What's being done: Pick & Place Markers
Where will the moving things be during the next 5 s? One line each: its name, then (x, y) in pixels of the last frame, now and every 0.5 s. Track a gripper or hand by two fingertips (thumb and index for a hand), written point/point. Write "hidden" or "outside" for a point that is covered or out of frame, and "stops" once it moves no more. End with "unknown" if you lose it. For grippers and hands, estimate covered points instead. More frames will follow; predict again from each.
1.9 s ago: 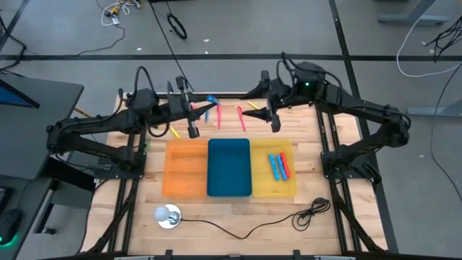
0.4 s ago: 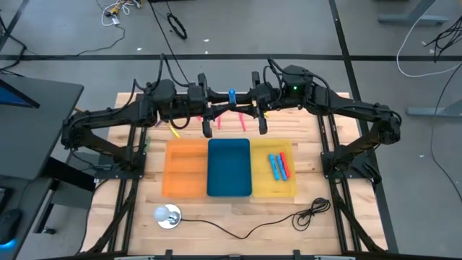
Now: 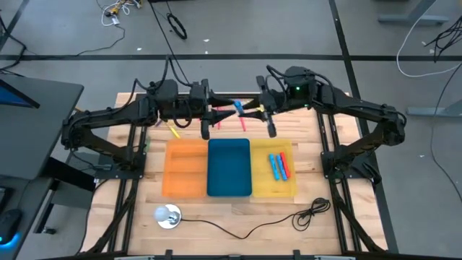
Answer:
blue marker: (239, 108) (262, 125) (278, 140) (278, 147) (278, 154) (272, 159) (268, 163) (267, 167) (265, 170) stops
robot's left gripper: (236, 103)/(236, 112) (233, 114)/(233, 122) (232, 116)/(232, 124) (232, 116)/(232, 124) (232, 117)/(232, 124) (232, 119)/(231, 127) (232, 120)/(231, 127) (231, 122)/(231, 129) (231, 122)/(231, 130) (231, 122)/(231, 129) (230, 125)/(228, 132)
robot's right gripper: (240, 115)/(239, 112) (263, 124)/(262, 121) (278, 136)/(276, 134) (277, 139)/(275, 138) (279, 146)/(277, 146) (274, 154)/(272, 153) (269, 157)/(266, 157) (267, 162)/(265, 162) (266, 165)/(264, 165) (269, 166)/(260, 164) (268, 165)/(260, 160)

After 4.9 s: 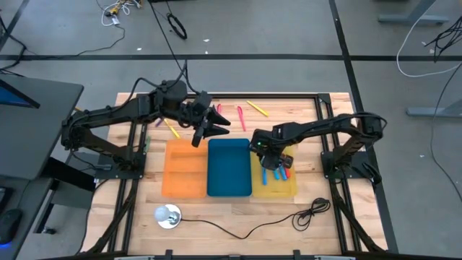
blue marker: (264, 172) (260, 171) (254, 171) stops
robot's right gripper: (269, 165)/(260, 161) (264, 156)/(260, 146) (254, 143)/(255, 134) (247, 132)/(248, 123) (252, 108)/(257, 100) (256, 77)/(262, 70) (257, 71)/(265, 65) (255, 85)/(261, 80) (256, 97)/(262, 92) (256, 104)/(262, 99) (255, 109)/(261, 104)

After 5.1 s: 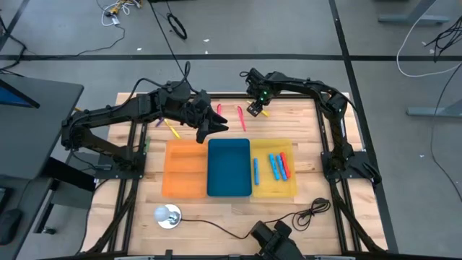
yellow pen: (258, 108) (258, 108) (260, 110) (242, 121) (221, 131) stops
robot's right gripper: (256, 110)/(260, 105) (256, 114)/(260, 108) (259, 111)/(259, 110) (267, 110)/(267, 110) (273, 107)/(273, 107) (266, 105)/(266, 104) (248, 97)/(255, 93) (243, 95)/(251, 92) (239, 102)/(247, 99) (238, 113)/(246, 110) (242, 123)/(250, 119)

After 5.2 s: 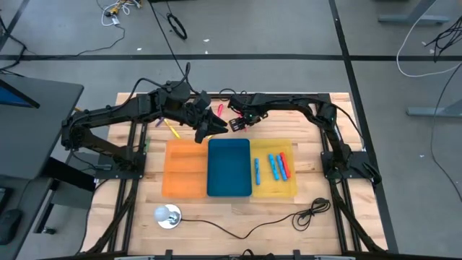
pink pen: (242, 118) hidden hidden hidden (260, 107) (253, 101) (240, 104) (233, 105) (229, 102) stops
robot's left gripper: (228, 125)/(228, 131) (226, 130)/(226, 135) (226, 129)/(226, 135) (226, 127)/(227, 132) (228, 121)/(229, 127) (229, 120)/(230, 126) (231, 118)/(231, 124) (235, 108)/(233, 116) (234, 101)/(233, 109) (234, 103)/(233, 108) (234, 104)/(234, 105)
robot's right gripper: (241, 126)/(249, 123) (244, 127)/(249, 125) (250, 128)/(251, 127) (258, 125)/(258, 125) (270, 116)/(270, 116) (261, 111)/(262, 111) (244, 116)/(244, 115) (238, 116)/(238, 116) (231, 114)/(231, 114) (230, 115)/(230, 115) (230, 114)/(230, 109)

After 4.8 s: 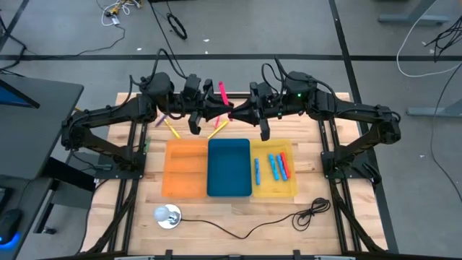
pink pen: (226, 101) (227, 101) (228, 103) (226, 118) (224, 131) (223, 143) (226, 154) (232, 163) (237, 170) (242, 172) (245, 171)
robot's left gripper: (234, 106)/(233, 107) (234, 104)/(234, 105) (235, 107)/(235, 109) (231, 118)/(231, 120) (228, 119)/(227, 121) (226, 137)/(224, 138) (230, 154)/(229, 154) (239, 163)/(237, 163) (239, 166)/(238, 167) (245, 167)/(241, 167) (249, 160)/(244, 162)
robot's right gripper: (230, 115)/(229, 114) (240, 111)/(240, 102) (262, 99)/(261, 86) (275, 97)/(274, 83) (282, 93)/(280, 81) (289, 100)/(287, 87) (288, 103)/(286, 91) (287, 105)/(285, 93) (287, 106)/(285, 94) (287, 109)/(285, 96) (296, 116)/(294, 105)

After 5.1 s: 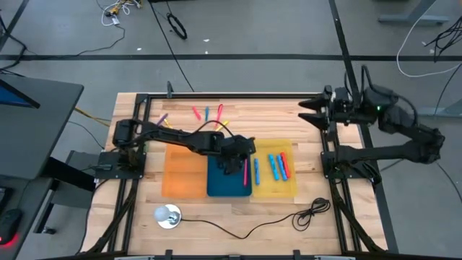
human hand: outside outside outside outside outside outside outside outside (209, 259)/(196, 258) (220, 259)/(204, 253) (232, 259)/(214, 246)
robot's left gripper: (250, 157)/(246, 160) (255, 141)/(252, 146) (255, 133)/(254, 140) (256, 131)/(255, 138) (256, 114)/(257, 122) (248, 98)/(250, 104) (239, 94)/(246, 105) (205, 79)/(215, 86) (200, 90)/(210, 95) (203, 91)/(214, 96) (205, 98)/(216, 102)
robot's right gripper: (299, 115)/(298, 104) (307, 126)/(308, 118) (301, 127)/(304, 121) (292, 131)/(295, 125) (292, 127)/(296, 120) stops

